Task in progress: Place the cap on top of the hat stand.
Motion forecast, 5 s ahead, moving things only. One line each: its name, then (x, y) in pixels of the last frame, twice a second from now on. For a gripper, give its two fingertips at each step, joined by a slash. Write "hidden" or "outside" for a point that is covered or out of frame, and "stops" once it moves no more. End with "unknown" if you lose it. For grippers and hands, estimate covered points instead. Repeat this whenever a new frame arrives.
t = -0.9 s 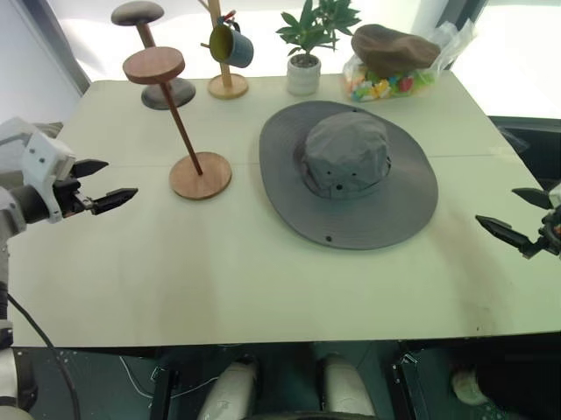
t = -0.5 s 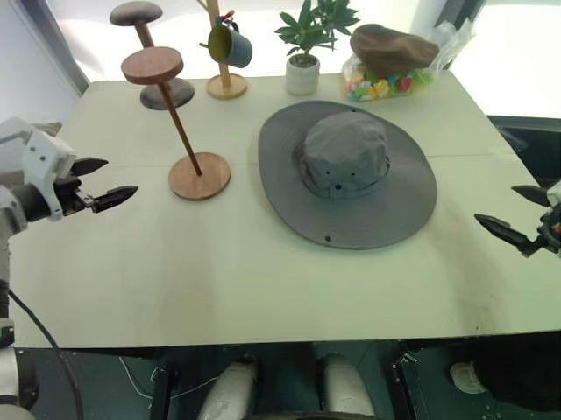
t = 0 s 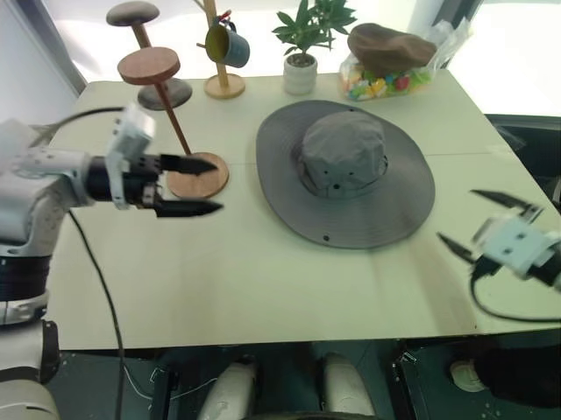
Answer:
gray wide-brimmed hat: (347, 173) (347, 173) (342, 169) (340, 149) (340, 103) (332, 38) (263, 10) (173, 15) (78, 35) (70, 71) (82, 110)
left gripper: (218, 168)/(224, 207) (239, 209)/(231, 255) (242, 197)/(237, 242) (224, 177)/(226, 217) (175, 141)/(192, 172) (121, 133)/(142, 155) (69, 136)/(93, 153) (29, 144)/(55, 157) outside outside outside
right gripper: (470, 191)/(437, 233) (403, 225)/(389, 261) (388, 194)/(377, 231) (389, 166)/(384, 184) (415, 107)/(415, 112) outside outside outside outside outside outside

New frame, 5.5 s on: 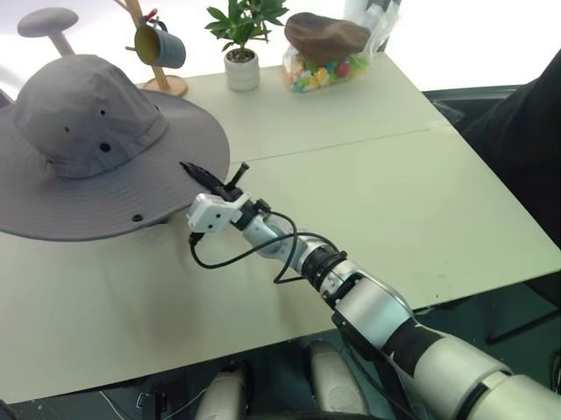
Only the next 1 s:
right gripper: (180, 162)/(182, 168) (229, 159)/(226, 182) (293, 155)/(282, 196)

